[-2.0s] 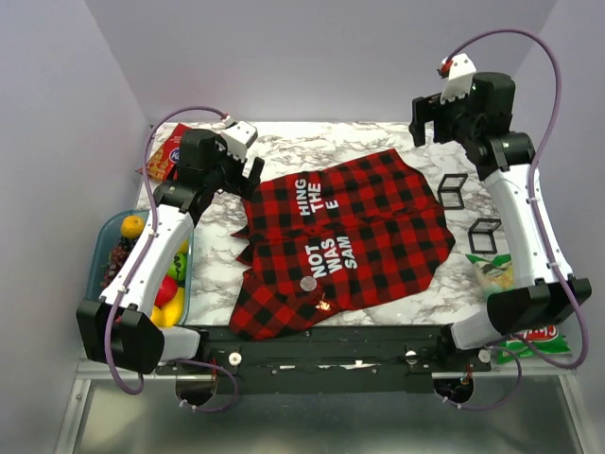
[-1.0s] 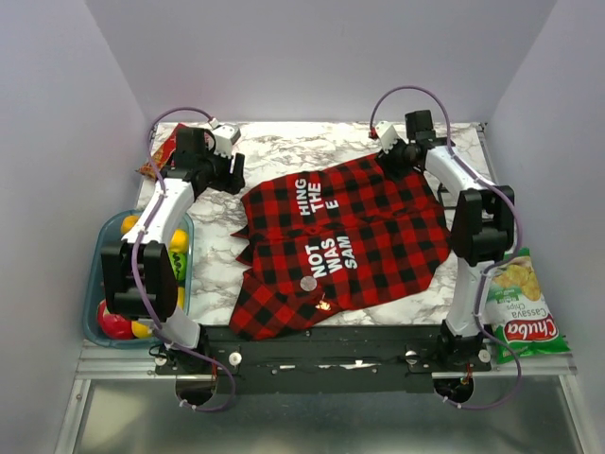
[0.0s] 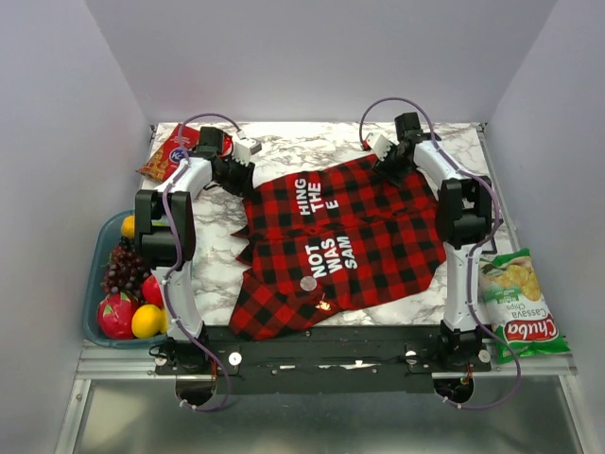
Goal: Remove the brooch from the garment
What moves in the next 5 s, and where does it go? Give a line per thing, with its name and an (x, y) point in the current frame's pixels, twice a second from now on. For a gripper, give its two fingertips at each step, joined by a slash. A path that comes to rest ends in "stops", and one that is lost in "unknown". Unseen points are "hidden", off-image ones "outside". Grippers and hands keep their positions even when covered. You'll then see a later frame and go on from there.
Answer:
red and black plaid shirt: (338, 240) (338, 240) (338, 239) (306, 230) (310, 247) (310, 247) (310, 247) (312, 243) (316, 237) stops
gold leaf brooch: (323, 305) (323, 305) (323, 303) (285, 270) (285, 270) (285, 270) (285, 270) (285, 270) hidden hidden hidden
robot's left gripper: (250, 192)/(254, 194) (251, 197)/(260, 203) (260, 200)/(260, 200) (253, 190)/(253, 190) (244, 215)/(251, 225) (218, 206)/(227, 213) (218, 206)/(227, 212) (218, 208)/(228, 214) (231, 220)/(238, 226) (250, 250)/(254, 261) (253, 241)/(253, 241)
robot's right gripper: (390, 185)/(398, 172) (393, 178)/(393, 178) (393, 179)/(393, 179) (400, 199)/(400, 199) (394, 180)/(399, 171) (391, 197)/(395, 188) (397, 194)/(397, 191) (406, 175)/(406, 175) (423, 149)/(423, 149) (421, 153)/(421, 153) (420, 147)/(420, 147)

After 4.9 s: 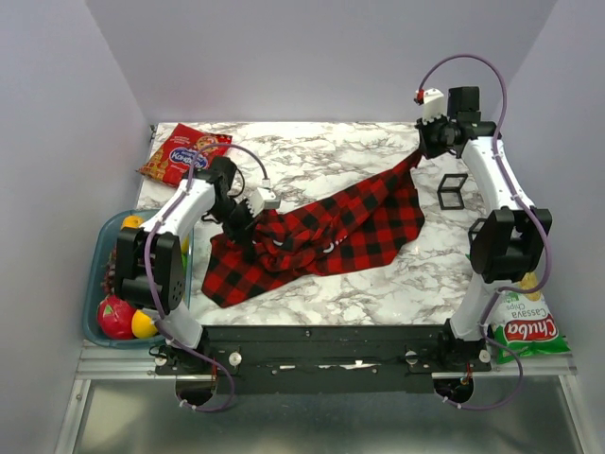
red and black plaid shirt: (316, 237) (311, 207) (306, 192) (305, 186) (302, 152) (301, 126) (328, 157) (324, 174) (319, 191) stops
gold leaf brooch: hidden (283, 255) (279, 245) (278, 239) (265, 200) (264, 186) hidden hidden (268, 334) stops
robot's left gripper: (252, 246)/(252, 246) (201, 168)/(201, 168) (194, 149)/(194, 149) (193, 152)/(193, 152) (178, 110)/(178, 110) (160, 89)/(160, 89) (144, 106)/(144, 106) (175, 134)/(175, 134) (217, 140)/(217, 140) (206, 130)/(223, 141) (247, 241)/(249, 259)
robot's right gripper: (420, 151)/(420, 151) (428, 110)/(428, 110) (439, 92)/(439, 92) (440, 94)/(440, 94) (457, 58)/(457, 58) (503, 18)/(503, 18) (544, 38)/(544, 38) (485, 97)/(485, 97) (415, 112)/(424, 109) (403, 114)/(425, 107) (403, 142)/(423, 133)

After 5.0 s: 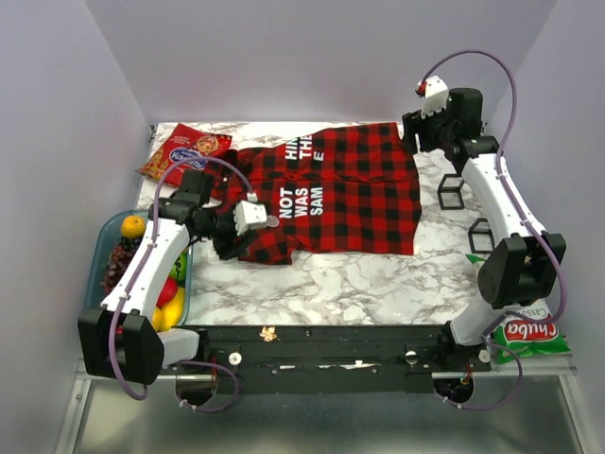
robot's left gripper: (247, 234)/(250, 253) (258, 269)/(254, 285) (268, 295)/(262, 303) (274, 330)/(270, 331) (275, 335)/(272, 336) (275, 336)/(273, 337) (274, 337)/(274, 337) (285, 301)/(285, 301) (289, 267)/(286, 274) (286, 320)/(274, 329) (283, 325)/(271, 332)
robot's right gripper: (404, 140)/(425, 131) (392, 193)/(404, 181) (389, 196)/(401, 185) (392, 197)/(403, 187) (393, 201)/(405, 191) (392, 202)/(404, 193) (392, 203)/(403, 193) (392, 197)/(403, 188) (389, 187)/(399, 179) (390, 204)/(399, 196) (389, 205)/(398, 197)

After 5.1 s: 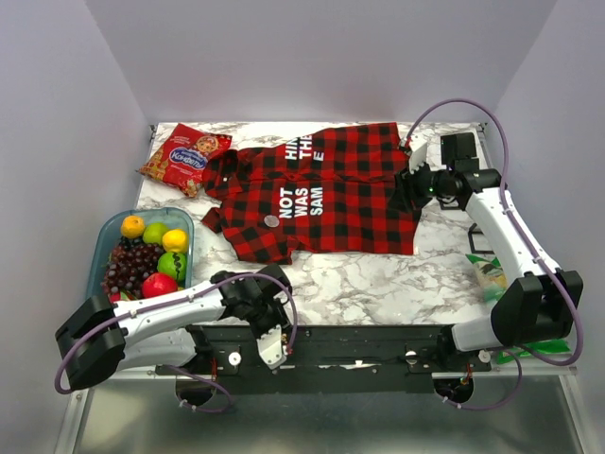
gold leaf brooch: hidden hidden hidden (288, 334) (290, 335) (290, 335) (291, 335) (297, 334) (303, 328) (306, 300) (307, 254)
robot's left gripper: (286, 322)/(275, 329) (284, 326)/(273, 332) (285, 329)/(276, 334) (280, 337)/(280, 337) (287, 333)/(285, 334) (291, 330)/(284, 334) (290, 333)/(281, 338) (293, 337)/(291, 338) (298, 331)/(298, 331) (304, 301)/(304, 301) (304, 259)/(304, 259)
robot's right gripper: (389, 204)/(399, 196) (389, 205)/(399, 197) (387, 203)/(397, 195) (385, 203)/(395, 196) (385, 203)/(394, 197) (385, 204)/(394, 197) (384, 204)/(394, 197) (384, 204)/(394, 197) (383, 204)/(393, 198) (378, 199)/(387, 193) (367, 211)/(371, 208)

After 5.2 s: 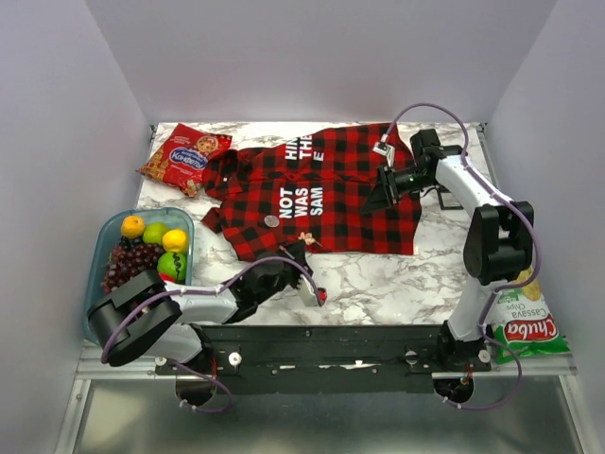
gold leaf brooch: (307, 238) (317, 222) (323, 220) (324, 219) (324, 218) (327, 209) (337, 191) (340, 185) (340, 187) stops
robot's left gripper: (305, 242)/(305, 242) (315, 225)/(315, 225) (320, 225)/(320, 225) (321, 223)/(321, 223) (321, 222)/(321, 222) (316, 219)/(316, 219) (285, 158)/(306, 187) (313, 182)/(320, 194) (324, 188)/(329, 197) (328, 187)/(332, 193) (334, 188)/(335, 189)
robot's right gripper: (360, 211)/(362, 210) (341, 206)/(342, 210) (332, 207)/(333, 211) (327, 211)/(327, 213) (325, 212)/(326, 213) (326, 211)/(326, 211) (340, 180)/(340, 180) (344, 182)/(344, 182) (344, 180)/(344, 180) (342, 184)/(342, 184) (341, 184)/(341, 184)

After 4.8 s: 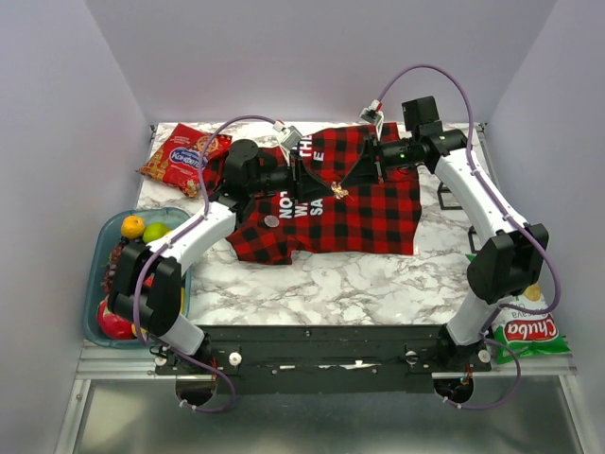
gold leaf brooch: (338, 190) (340, 190) (342, 191) (344, 190) (344, 187) (346, 186) (347, 186) stops
robot's left gripper: (332, 188)/(334, 191) (336, 188)/(336, 188) (337, 193)/(337, 193) (338, 189)/(338, 189) (339, 186)/(339, 186) (340, 184)/(340, 184) (342, 184)/(342, 184) (345, 187)/(345, 187) stops
robot's right gripper: (341, 184)/(341, 184) (341, 184)/(341, 184) (357, 176)/(360, 171) (356, 193)/(358, 189) (355, 195)/(357, 190) (352, 195)/(354, 190) (352, 192)/(354, 187) (350, 190)/(352, 186) (350, 188)/(352, 185) stops

